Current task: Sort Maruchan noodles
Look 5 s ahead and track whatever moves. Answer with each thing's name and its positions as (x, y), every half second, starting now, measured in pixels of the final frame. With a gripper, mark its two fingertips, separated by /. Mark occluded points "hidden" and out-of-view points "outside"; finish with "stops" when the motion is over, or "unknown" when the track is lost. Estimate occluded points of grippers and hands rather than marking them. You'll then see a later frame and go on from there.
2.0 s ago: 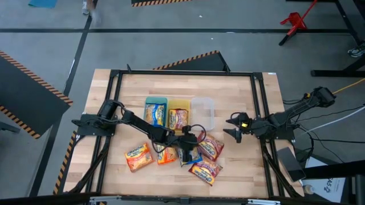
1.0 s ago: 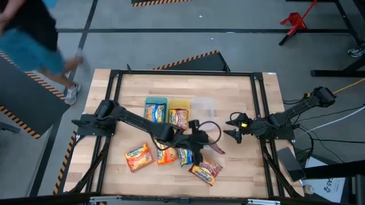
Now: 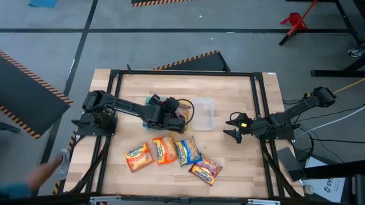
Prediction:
robot's left gripper: (172, 103)/(172, 103) (176, 113)/(177, 113) (184, 123)/(186, 126) (159, 115)/(160, 116) (171, 123)/(171, 123) (160, 115)/(160, 115) (165, 121)/(165, 121) (176, 128)/(176, 128) (178, 131)/(178, 131) stops

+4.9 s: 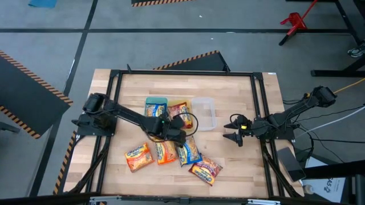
blue noodle packet: (188, 152) (188, 152) (188, 152) (189, 152) (191, 153) (192, 153) (192, 153) (191, 153) (190, 153) (187, 149) (187, 139)
robot's left gripper: (180, 128)/(180, 128) (180, 152)/(180, 156) (183, 154)/(184, 159) (183, 155)/(183, 160) (183, 155)/(184, 160) (184, 157)/(185, 162) (185, 157)/(186, 161) (186, 154)/(188, 158) (176, 144)/(179, 149) (175, 148)/(178, 153) (176, 152)/(180, 156)
robot's right gripper: (223, 135)/(224, 127) (220, 138)/(220, 128) (203, 152)/(205, 141) (197, 156)/(200, 146) (194, 150)/(199, 143) (193, 149)/(199, 141) (191, 150)/(196, 143) (193, 147)/(194, 145) (192, 146)/(192, 146) (190, 141)/(190, 141) (192, 131)/(193, 131)

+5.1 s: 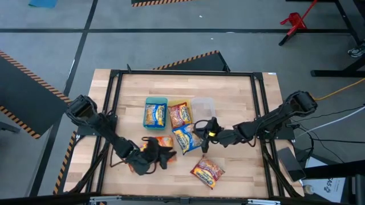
blue noodle packet: (188, 137) (188, 137) (188, 136) (187, 136) (187, 134) (186, 134) (186, 134) (178, 126) (168, 115) (151, 112) (153, 114)
robot's left gripper: (174, 148)/(177, 152) (181, 139)/(183, 143) (179, 137)/(181, 141) (178, 136)/(181, 140) (178, 134)/(181, 138) (179, 132)/(182, 137) (181, 131)/(184, 135) (180, 129)/(182, 132) (163, 115)/(165, 117) (147, 111)/(150, 112) (150, 111)/(152, 112)
robot's right gripper: (193, 130)/(193, 130) (193, 129)/(193, 129) (192, 129)/(192, 129) (191, 130)/(191, 130) (191, 129)/(191, 129) (191, 129)/(191, 129) (191, 128)/(191, 128) (191, 130)/(193, 125) (196, 127)/(199, 118) stops

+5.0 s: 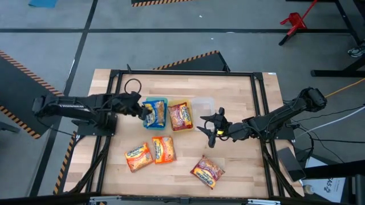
robot's left gripper: (150, 111)/(152, 112) (149, 108)/(152, 109) (150, 110)/(153, 112) (149, 109)/(153, 112) (149, 108)/(153, 111) (150, 108)/(154, 111) (150, 109)/(154, 112) (149, 106)/(154, 111) (139, 115)/(146, 117) (132, 133)/(139, 136) (129, 143)/(137, 148)

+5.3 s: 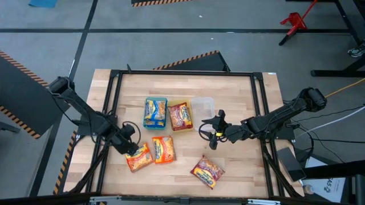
orange noodle packet: (164, 150) (165, 150) (168, 146) (169, 145) stops
orange noodle packet: (139, 157) (144, 162) (152, 162) (157, 162) (161, 160) (165, 158) (168, 158) (169, 167) (171, 176) stops
robot's left gripper: (128, 145)/(135, 151) (136, 156)/(143, 162) (144, 158)/(150, 161) (151, 158)/(154, 159) (155, 159)/(156, 160) (164, 156)/(164, 156) (168, 151)/(168, 151) (171, 144)/(171, 144) (171, 153)/(172, 153) (169, 149)/(169, 149) (162, 150)/(163, 150)
robot's right gripper: (199, 130)/(202, 122) (198, 134)/(201, 126) (198, 136)/(200, 128) (198, 136)/(200, 128) (199, 139)/(200, 130) (201, 144)/(201, 136) (203, 144)/(204, 136) (193, 163)/(191, 154) (188, 151)/(187, 141) (187, 141)/(187, 133) (180, 147)/(181, 138)

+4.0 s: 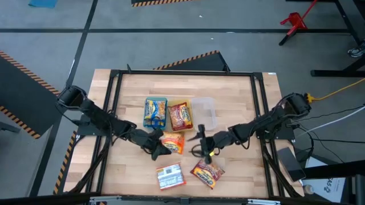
orange noodle packet: (171, 142) (171, 142) (171, 142) (171, 142) (172, 142) (173, 142) (174, 142) (176, 143) (177, 143) (184, 136) (203, 124)
robot's left gripper: (171, 153)/(172, 153) (169, 149)/(169, 149) (162, 150)/(163, 150) (160, 145)/(160, 145) (155, 140)/(158, 141) (159, 141)/(163, 142) (167, 143)/(171, 144) (170, 143)/(172, 144) (174, 145)/(175, 145) (180, 138)/(180, 138) (198, 125)/(198, 125)
robot's right gripper: (188, 151)/(187, 141) (187, 141)/(187, 133) (180, 147)/(181, 138) (179, 147)/(180, 139) (181, 148)/(182, 140) (181, 148)/(182, 140) (181, 149)/(183, 141) (182, 150)/(183, 142) (189, 154)/(190, 145) (207, 145)/(209, 136) (212, 149)/(215, 139)

